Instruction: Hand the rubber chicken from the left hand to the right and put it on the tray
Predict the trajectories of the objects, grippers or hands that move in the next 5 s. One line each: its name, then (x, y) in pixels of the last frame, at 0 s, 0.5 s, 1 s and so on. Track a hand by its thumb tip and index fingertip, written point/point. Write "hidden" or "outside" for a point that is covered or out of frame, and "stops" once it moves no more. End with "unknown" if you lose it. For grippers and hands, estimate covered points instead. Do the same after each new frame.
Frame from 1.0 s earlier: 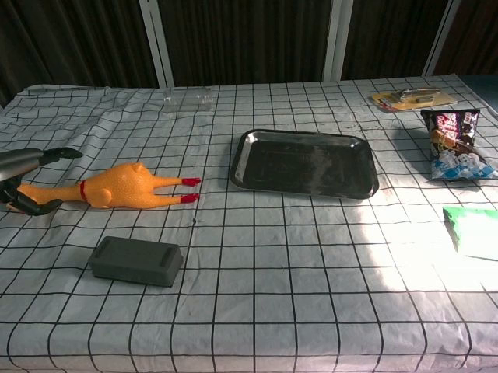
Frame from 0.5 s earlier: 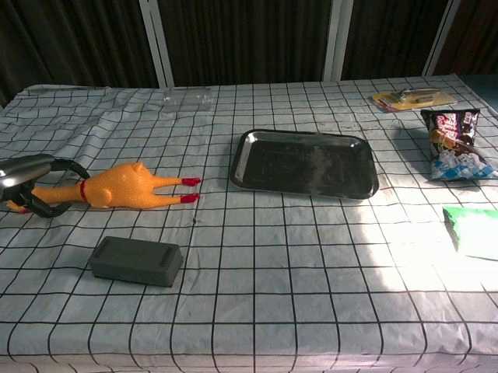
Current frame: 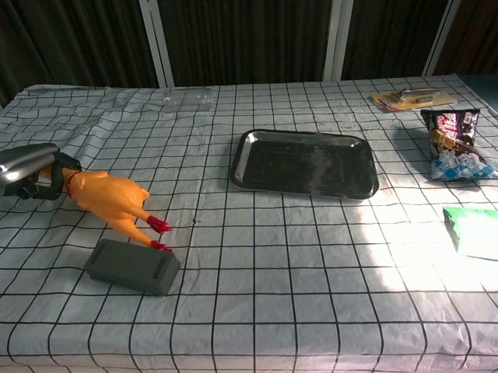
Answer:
orange rubber chicken: (103, 198) (99, 135) (101, 119) (118, 133) (132, 148) (140, 152) (142, 166) (144, 166) (138, 153) (135, 160) (136, 159)
left robot hand: (58, 166)/(80, 169) (28, 125)/(56, 124) (23, 112)/(54, 111) (43, 122)/(76, 123) (59, 134)/(91, 137) (66, 137)/(98, 140) (68, 139)/(101, 146) (70, 139)/(103, 146) (65, 136)/(98, 140) (61, 130)/(95, 139) (64, 129)/(98, 138)
right robot hand: outside outside (375, 135)/(340, 38) (147, 159)/(131, 73) (156, 160)/(149, 109) (163, 155)/(160, 118) (171, 177)/(166, 134) (176, 186)/(161, 120) (165, 158)/(160, 119) (170, 181)/(152, 99) (160, 182)/(148, 116)

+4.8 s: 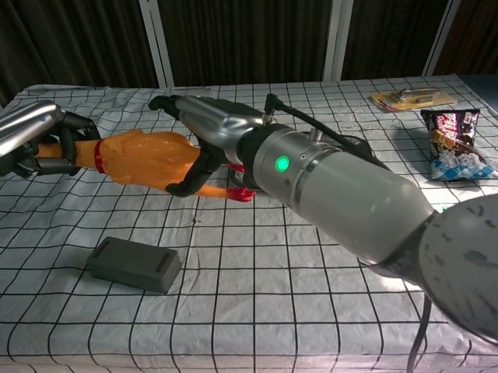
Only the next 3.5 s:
orange rubber chicken: (138, 160) (133, 156) (146, 138) (253, 117) (311, 126) (320, 145) (321, 149) (322, 155)
left robot hand: (65, 130)/(100, 139) (61, 128)/(97, 137) (62, 124)/(110, 99) outside outside outside outside outside
right robot hand: (167, 188)/(150, 107) (149, 173)/(145, 128) (163, 153)/(160, 110) (266, 129)/(264, 87) (323, 136)/(319, 99) (334, 156)/(324, 113) (347, 152)/(336, 88) (363, 142)/(356, 68)

